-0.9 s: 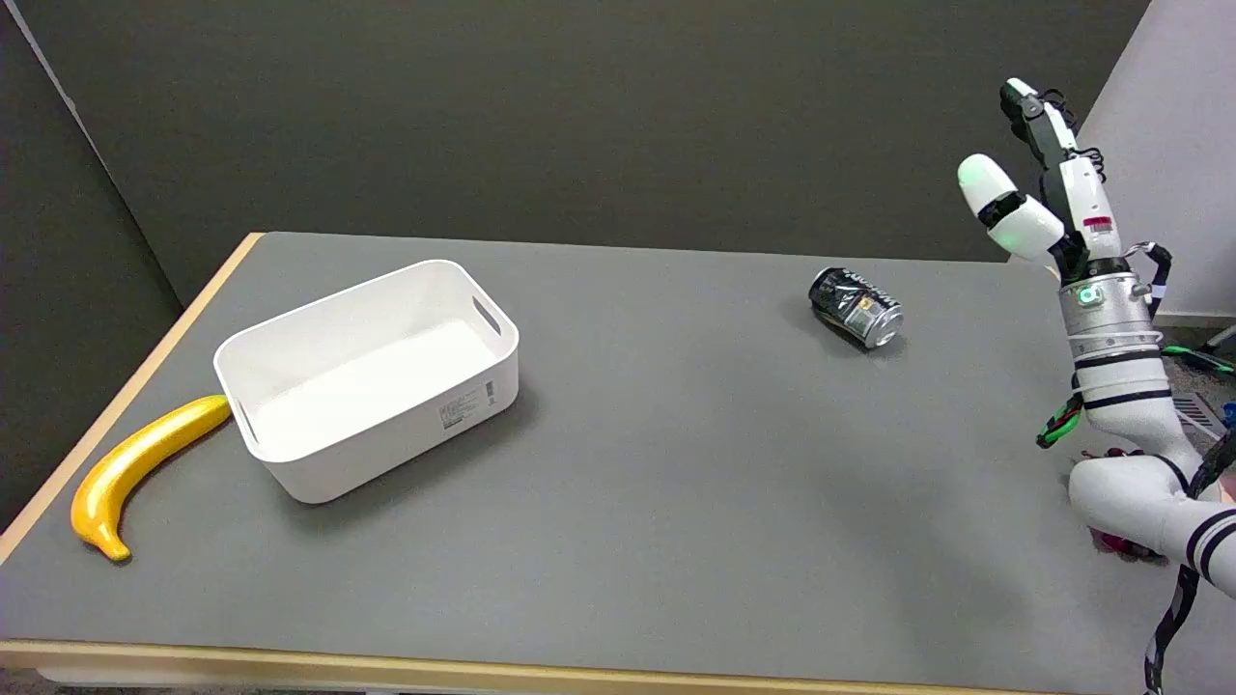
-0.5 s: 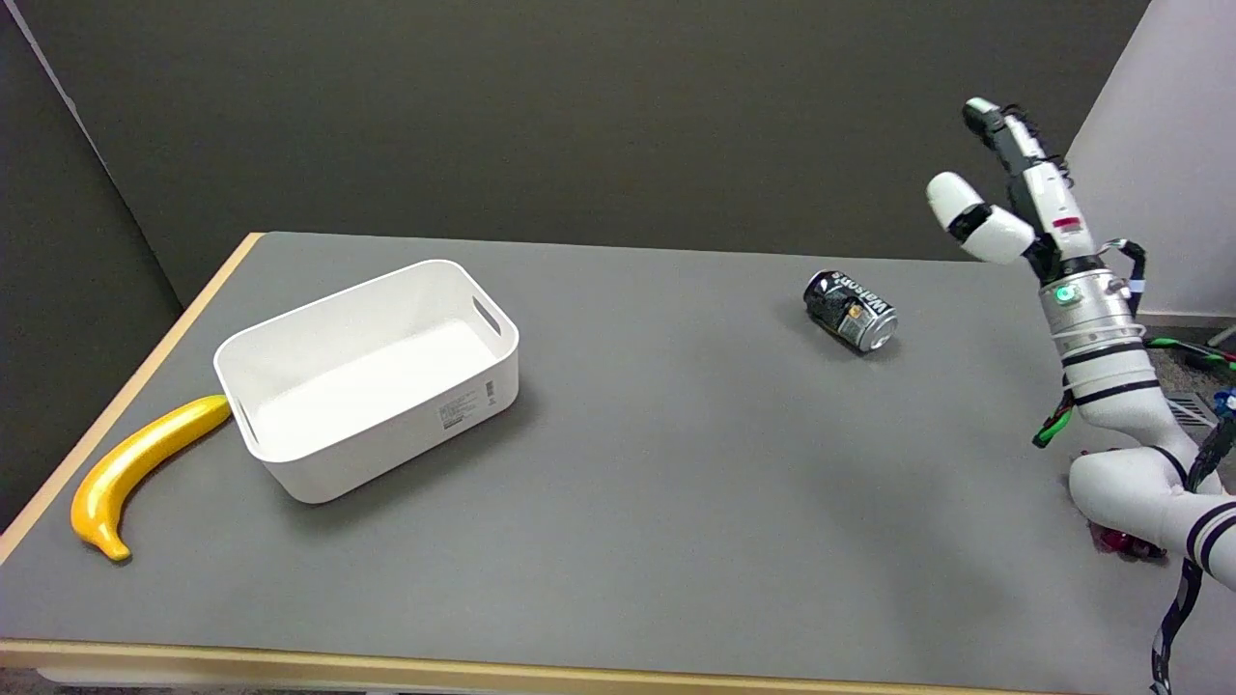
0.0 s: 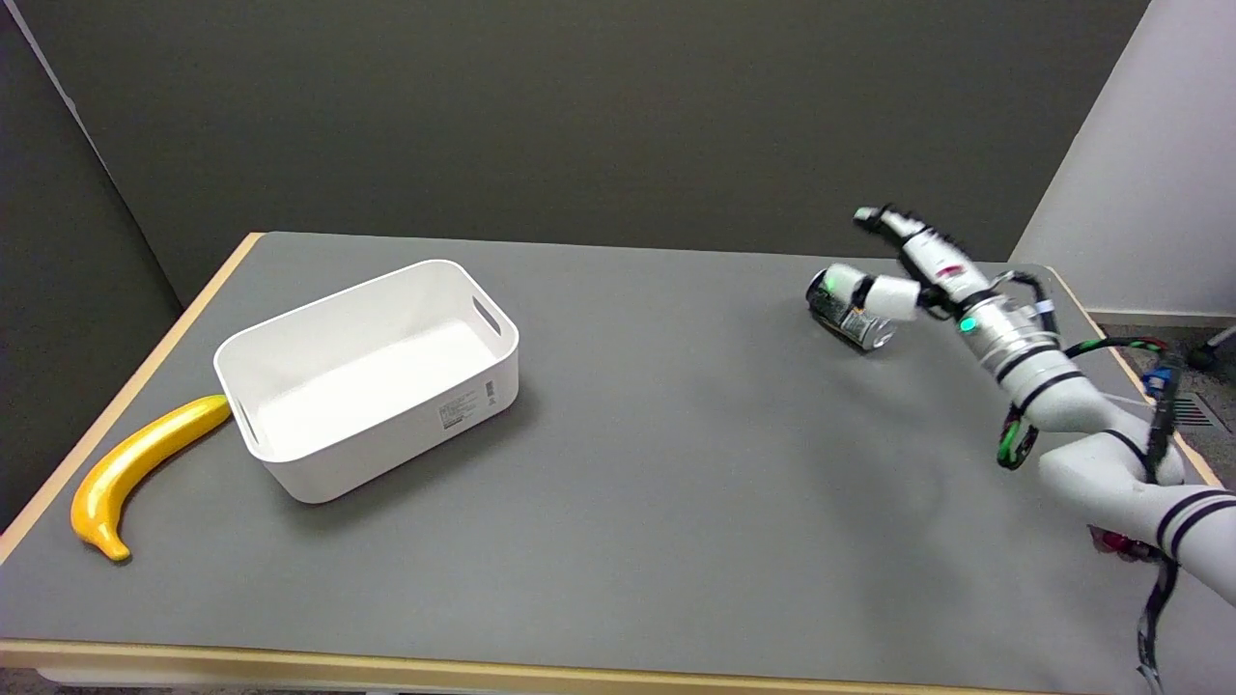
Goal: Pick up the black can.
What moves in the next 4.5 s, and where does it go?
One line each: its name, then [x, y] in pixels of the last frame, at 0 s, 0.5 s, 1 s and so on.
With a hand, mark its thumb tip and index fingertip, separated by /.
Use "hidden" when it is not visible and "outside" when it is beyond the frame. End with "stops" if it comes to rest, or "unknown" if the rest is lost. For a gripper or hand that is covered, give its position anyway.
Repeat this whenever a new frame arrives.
black can: [852, 311] [850, 311] [844, 312] [847, 310] [849, 309] [847, 310] [846, 311] [842, 315] [829, 305] [817, 280]
white five-fingered robot hand: [828, 278]/[859, 218] [805, 336]/[836, 274] [876, 289]/[880, 242] [901, 241]/[912, 188] [839, 227]/[904, 148] [824, 268]/[885, 200] [807, 306]/[864, 246] [800, 337]/[850, 274] [803, 341]/[842, 268] [796, 319]/[832, 241]

